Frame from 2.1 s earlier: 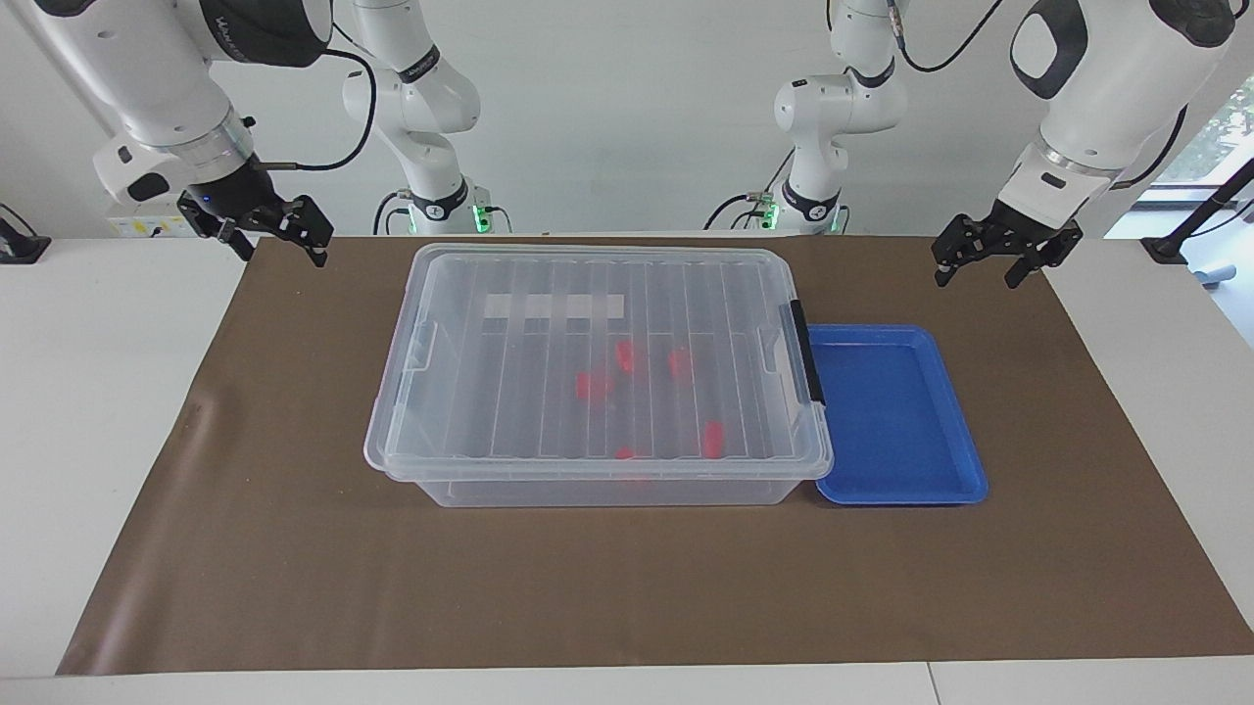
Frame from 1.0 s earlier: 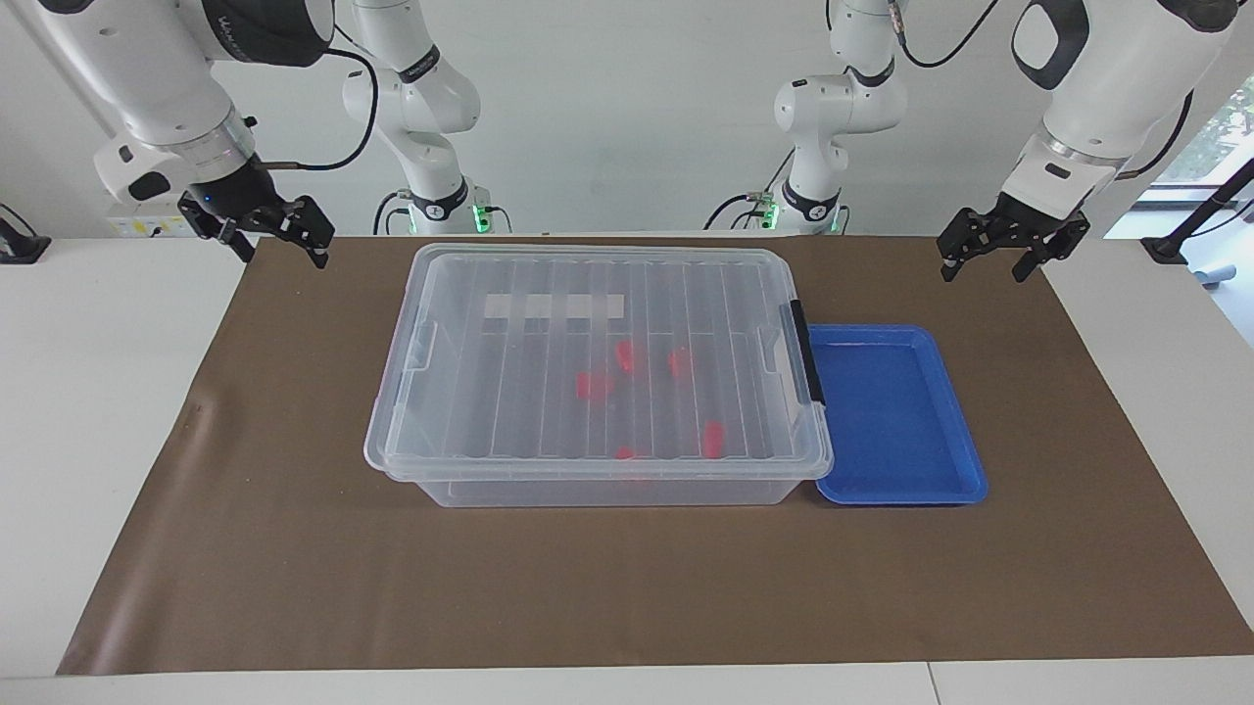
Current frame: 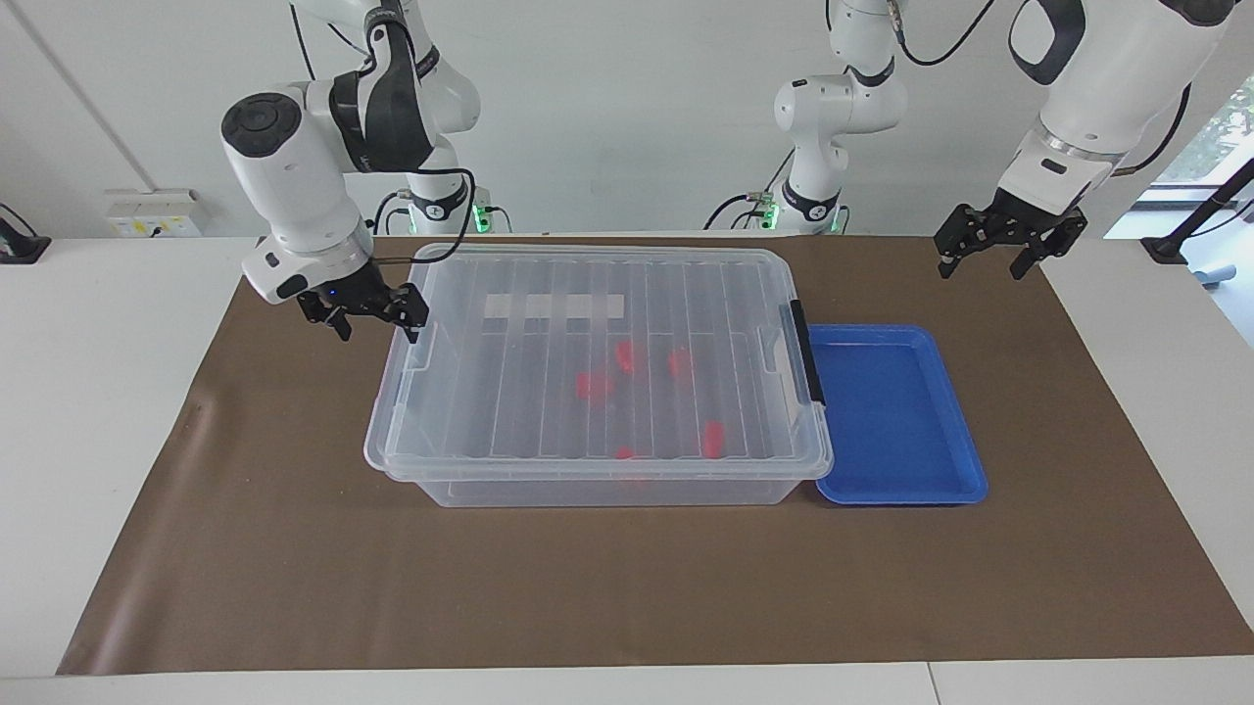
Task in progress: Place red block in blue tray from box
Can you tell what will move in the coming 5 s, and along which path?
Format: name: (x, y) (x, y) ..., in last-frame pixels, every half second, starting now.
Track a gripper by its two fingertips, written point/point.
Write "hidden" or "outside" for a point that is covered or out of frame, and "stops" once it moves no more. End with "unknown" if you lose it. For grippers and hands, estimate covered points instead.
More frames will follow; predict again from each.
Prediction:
clear plastic lid: (600, 358) (600, 358) (600, 358) (586, 358) (572, 358) (559, 358) (545, 357) (530, 356) (515, 356) (498, 356) (483, 356)
robot's right gripper: (349, 335)/(411, 338) (356, 340)/(417, 343) (352, 344)/(411, 348) (336, 345)/(396, 348) (320, 346)/(380, 348) (311, 347)/(372, 347) (295, 347)/(356, 346) (283, 346)/(344, 345) (268, 346)/(329, 343) (250, 344)/(312, 340) (237, 343)/(300, 338)

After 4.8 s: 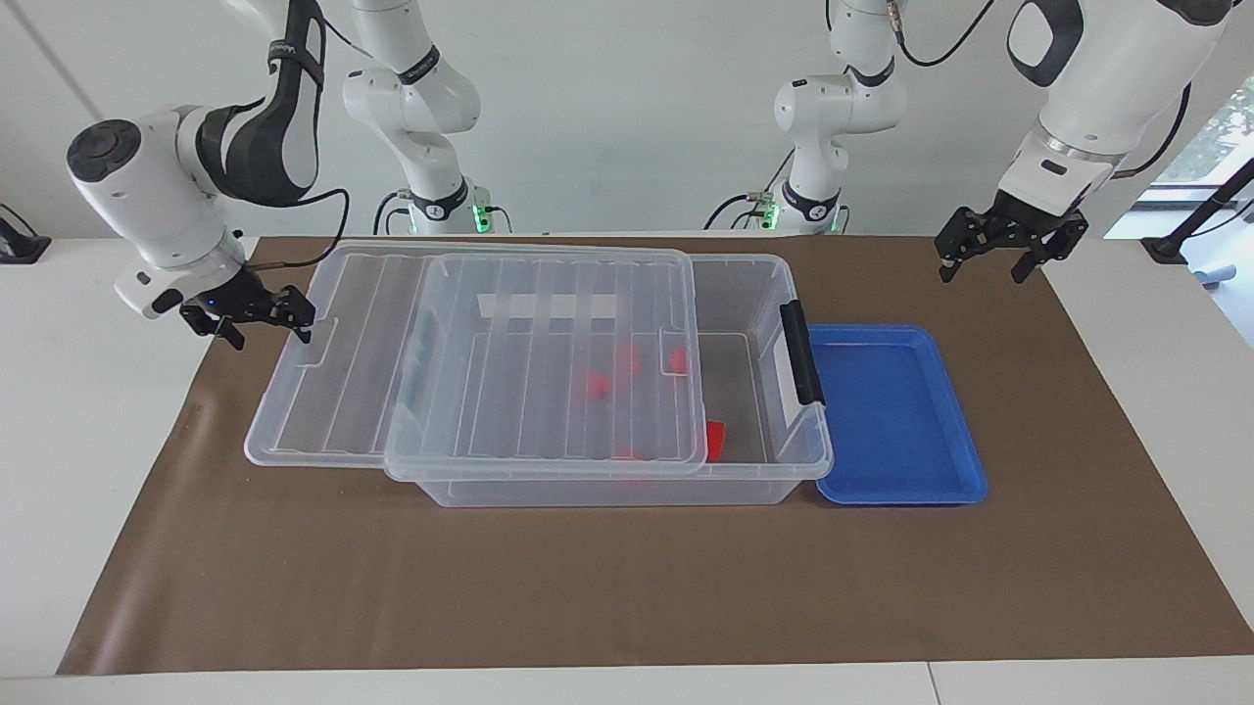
clear plastic lid: (486, 356) (478, 354) (468, 354) stops
robot's left gripper: (952, 274)/(1020, 274) (953, 276)/(1021, 275) (929, 276)/(998, 278) (833, 293)/(901, 297) (753, 324)/(817, 328) (705, 377)/(765, 380) (696, 405)/(753, 409) (691, 423)/(746, 426) (689, 432)/(742, 436) (688, 434)/(741, 440) (704, 442)/(725, 444)
robot's right gripper: (242, 344)/(304, 338) (233, 343)/(296, 337) (224, 342)/(286, 335) (220, 341)/(283, 334) (214, 340)/(277, 333) (209, 340)/(273, 333) (213, 329)/(280, 322) (227, 306)/(296, 300) (258, 272)/(327, 272) (285, 254)/(352, 259) (292, 256)/(361, 261)

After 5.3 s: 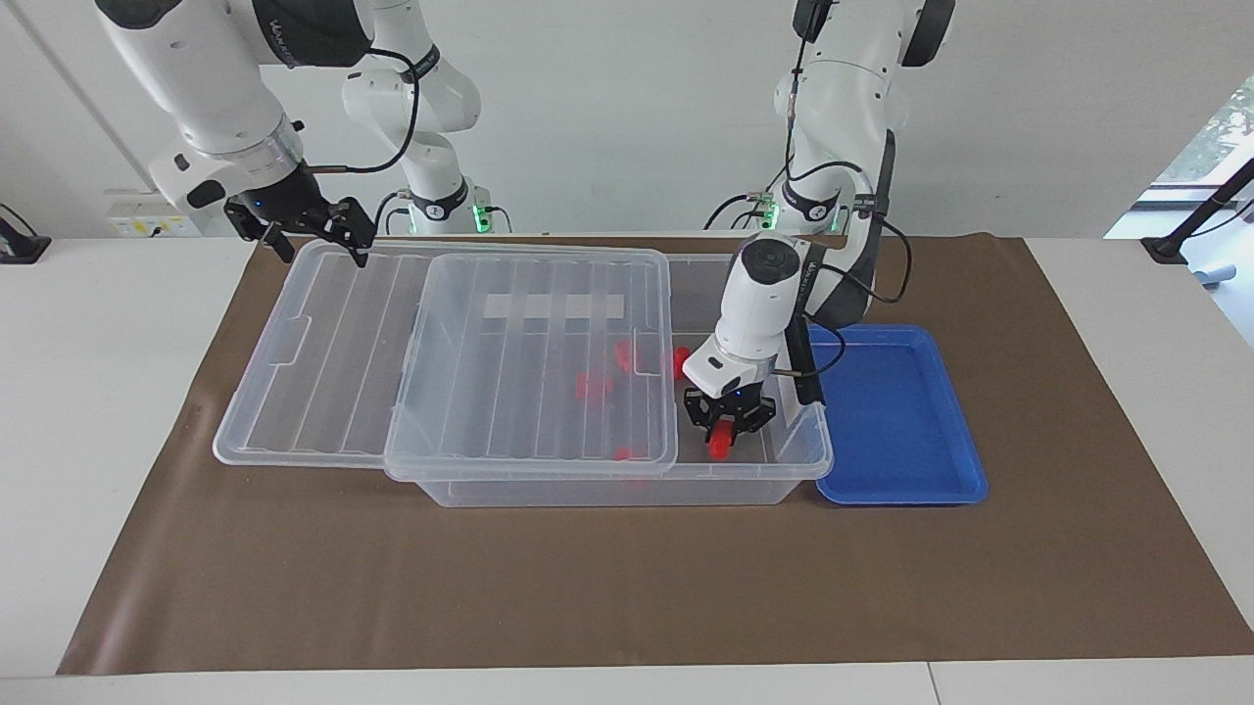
clear plastic lid: (460, 354) (460, 354) (460, 354) (460, 354) (460, 354) (460, 354) (470, 356) (503, 358) (542, 358) (574, 358) (592, 358)
red block: (719, 439) (749, 391) (807, 353) (881, 361) (902, 387) (893, 410) (886, 417) stops
robot's left gripper: (710, 439)/(730, 442) (737, 393)/(759, 395) (789, 341)/(812, 341) (889, 356)/(912, 355) (890, 389)/(911, 388) (881, 414)/(900, 413) (872, 417)/(901, 416) (870, 399)/(926, 398) (902, 341)/(964, 339) (945, 288)/(1010, 283) (947, 279)/(1012, 275)
robot's right gripper: (292, 256)/(360, 261) (291, 256)/(360, 261) (287, 267)/(338, 270) (249, 303)/(250, 303) (218, 336)/(218, 336) (234, 351)/(234, 351) (253, 356)/(254, 356) (289, 361)/(289, 361) (326, 364)/(326, 364) (363, 363)/(363, 363) (379, 362)/(380, 362)

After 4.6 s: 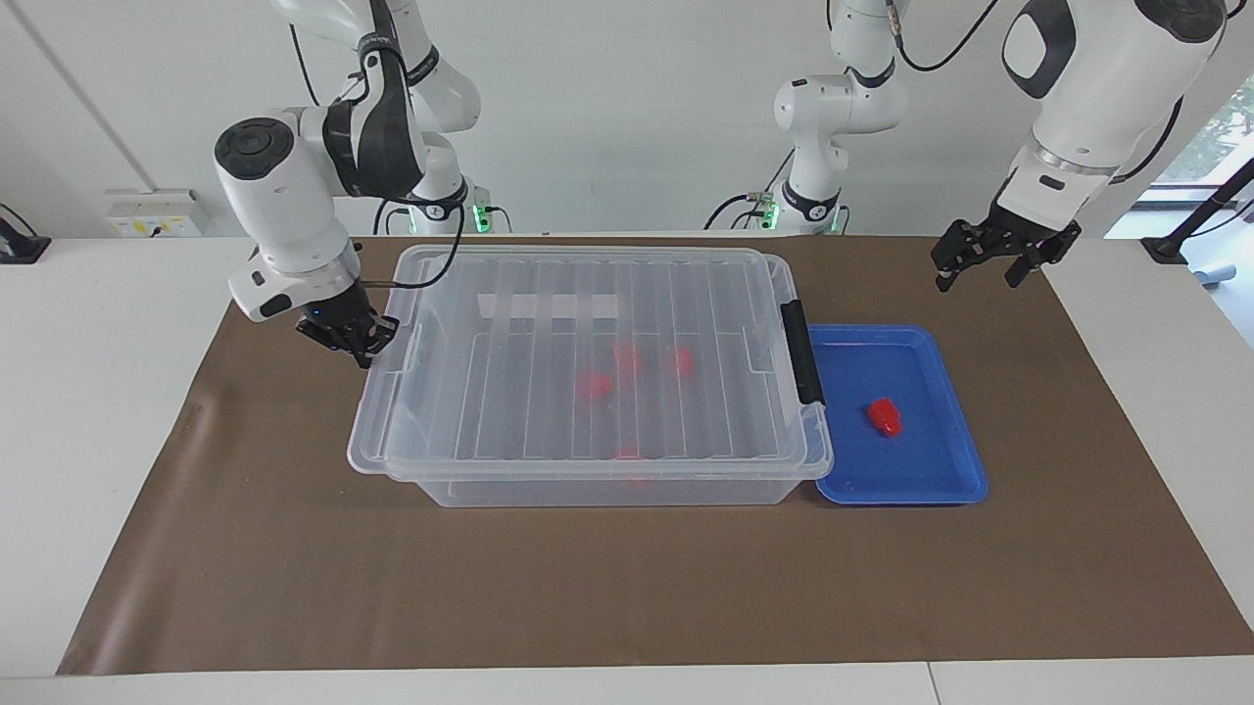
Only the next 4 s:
robot's left gripper: (948, 284)/(1013, 279) (947, 278)/(1012, 274) (942, 273)/(1006, 269) (940, 270)/(1004, 267) (944, 262)/(1010, 261) stops
robot's right gripper: (366, 363)/(366, 363) (380, 362)/(380, 362) (385, 362)/(386, 362) (378, 343)/(379, 343) (322, 285)/(340, 288) (236, 252)/(304, 262) (238, 270)/(307, 279) stops

